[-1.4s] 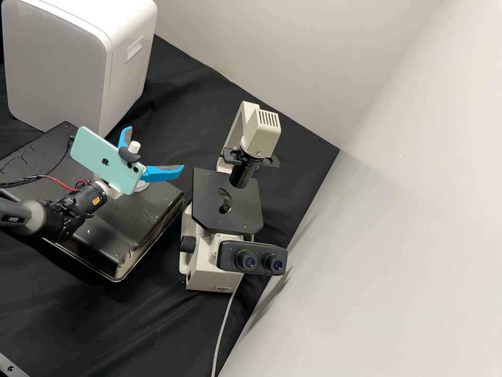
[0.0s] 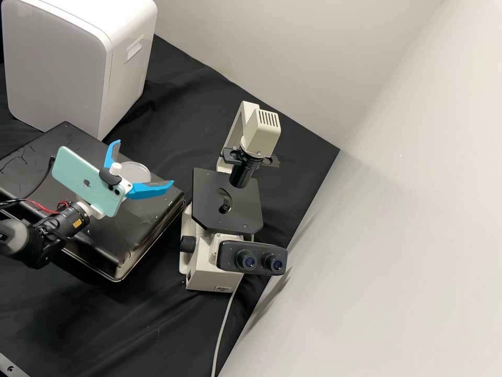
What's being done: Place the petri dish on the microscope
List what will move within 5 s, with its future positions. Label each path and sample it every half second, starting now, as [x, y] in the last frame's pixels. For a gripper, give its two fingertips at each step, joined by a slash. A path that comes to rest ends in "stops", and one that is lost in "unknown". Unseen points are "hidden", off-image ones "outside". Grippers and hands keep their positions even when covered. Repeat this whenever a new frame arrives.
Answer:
blue two-finger gripper: [120, 141]/[173, 181] [101, 150]/[157, 187] [95, 164]/[149, 199] [100, 161]/[153, 196] [104, 159]/[156, 193] [108, 155]/[160, 190] [111, 152]/[162, 187] [113, 151]/[163, 186] [116, 152]/[162, 185] [122, 155]/[161, 182] [124, 157]/[161, 181]

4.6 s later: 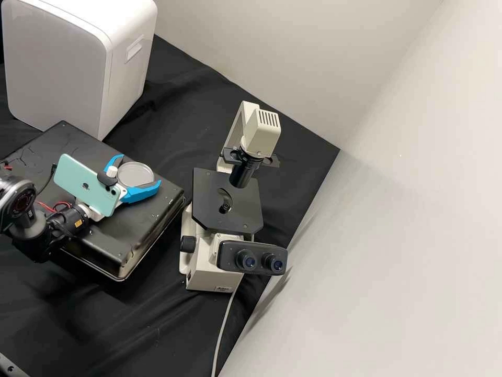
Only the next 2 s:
clear round petri dish: [135, 176] [137, 178] [137, 184] [141, 188] [146, 187]
blue two-finger gripper: [123, 156]/[161, 181] [125, 157]/[162, 182] [127, 162]/[162, 189] [132, 165]/[168, 195] [138, 162]/[173, 196]

